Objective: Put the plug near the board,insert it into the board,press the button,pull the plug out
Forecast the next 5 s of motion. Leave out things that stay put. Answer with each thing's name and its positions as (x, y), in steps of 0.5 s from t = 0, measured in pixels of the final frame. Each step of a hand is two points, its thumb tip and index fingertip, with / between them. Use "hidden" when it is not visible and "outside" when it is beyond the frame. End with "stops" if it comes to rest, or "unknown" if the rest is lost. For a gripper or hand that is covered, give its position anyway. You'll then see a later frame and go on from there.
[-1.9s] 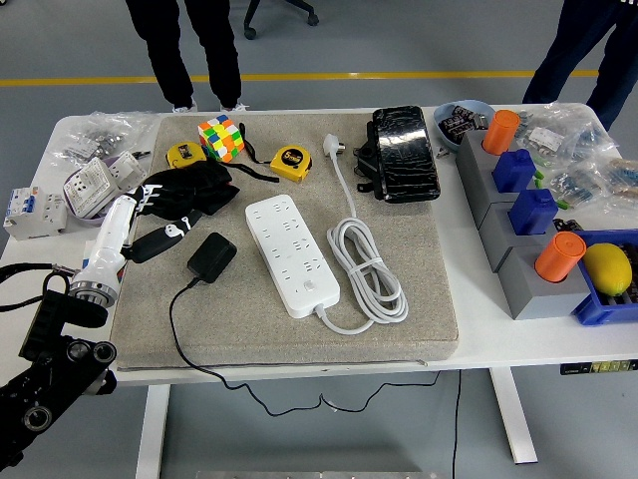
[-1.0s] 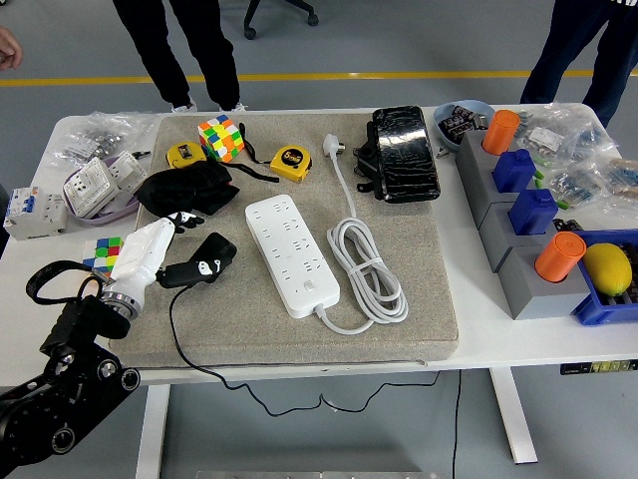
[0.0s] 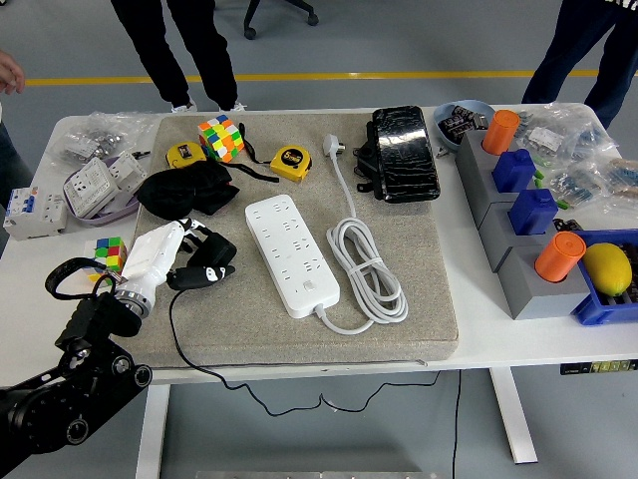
black power adapter plug: (211, 257) (211, 256) (217, 250) (229, 244) (249, 239) (263, 242) (265, 246) (264, 247) (262, 249) stops
white and black robot hand: (235, 268)/(213, 236) (230, 266)/(211, 237) (235, 261)/(216, 231) (247, 255)/(229, 224) (266, 253)/(252, 218) (278, 258)/(268, 221) (279, 264)/(271, 226) (278, 265)/(270, 228) (276, 265)/(268, 229) stops
human hand: (3, 90)/(19, 92) (42, 68)/(58, 71) (135, 130)/(156, 127) (204, 184)/(243, 171) (229, 213)/(289, 189) (236, 221)/(287, 194) stops

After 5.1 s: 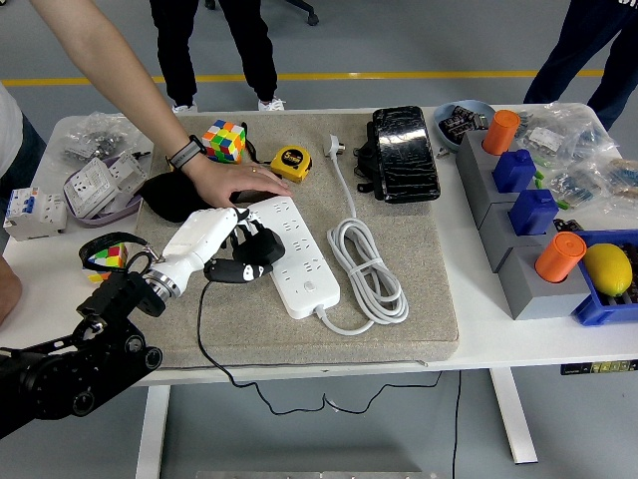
white and black robot hand: (272, 267)/(264, 231) (270, 267)/(261, 231) (270, 268)/(261, 232) (267, 270)/(259, 231) (267, 270)/(260, 231) (269, 261)/(258, 221) (270, 261)/(257, 217) (266, 268)/(252, 227) (267, 273)/(258, 236) (274, 273)/(263, 235) (281, 272)/(271, 234)

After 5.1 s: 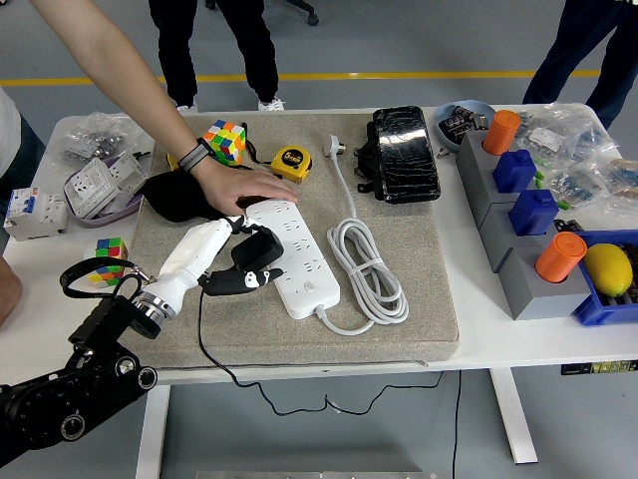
white and black robot hand: (283, 271)/(272, 234) (291, 269)/(279, 232) (296, 268)/(284, 230) (296, 261)/(283, 223) (298, 254)/(283, 218) (305, 264)/(291, 228) (304, 285)/(300, 251) (297, 304)/(307, 274) (298, 312)/(311, 284) stops

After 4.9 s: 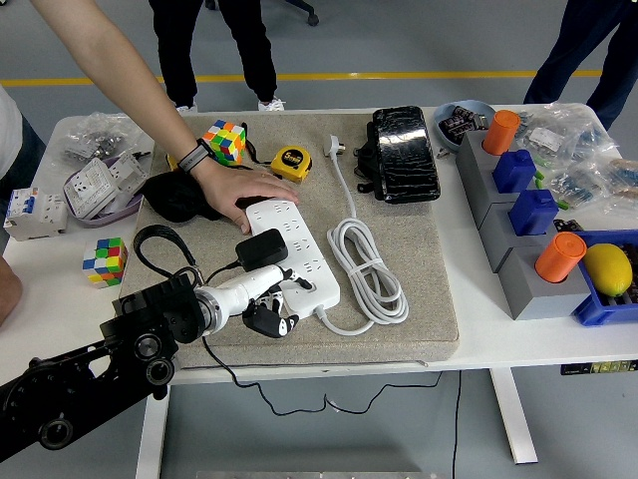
white and black robot hand: (298, 316)/(311, 287) (298, 314)/(310, 286) (300, 295)/(310, 272) (318, 259)/(317, 224) (317, 226)/(305, 195) (311, 218)/(295, 173) (303, 212)/(283, 167) (302, 206)/(281, 158) (312, 222)/(296, 168) (328, 262)/(318, 198) (322, 289)/(330, 239)

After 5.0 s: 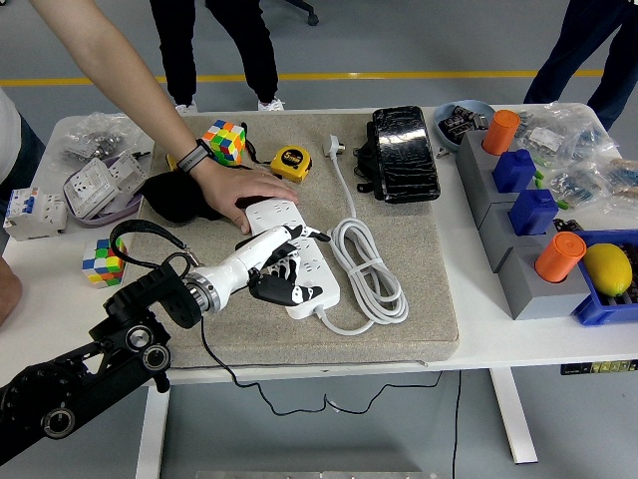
white and black robot hand: (322, 289)/(330, 239) (310, 315)/(320, 274) (306, 323)/(317, 284) (304, 325)/(315, 288) (303, 324)/(314, 289) (309, 313)/(319, 277) (322, 277)/(324, 239) (325, 243)/(317, 203) (319, 233)/(304, 189) (310, 234)/(291, 187) (302, 249)/(281, 199)

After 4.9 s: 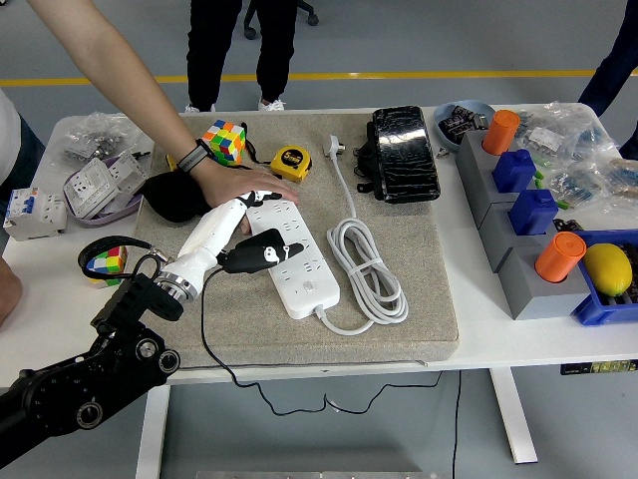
black power adapter plug: (262, 250) (262, 250) (262, 250) (262, 249) (264, 245) (239, 245) (221, 248) (217, 253) stops
white and black robot hand: (303, 246)/(282, 196) (296, 261)/(277, 212) (291, 264)/(274, 220) (279, 264)/(270, 231) (282, 261)/(273, 227) (258, 261)/(248, 226) (240, 262)/(228, 228) (237, 263)/(222, 228) (242, 252)/(216, 208) (203, 207)/(173, 174) (129, 175)/(115, 167)
human hand: (246, 233)/(297, 202) (246, 233)/(297, 202) (246, 233)/(297, 202) (246, 233)/(297, 202) (246, 233)/(297, 202) (247, 232)/(297, 202) (231, 208)/(275, 186) (142, 105)/(161, 118) (25, 78)/(41, 78) (10, 72)/(23, 71) outside

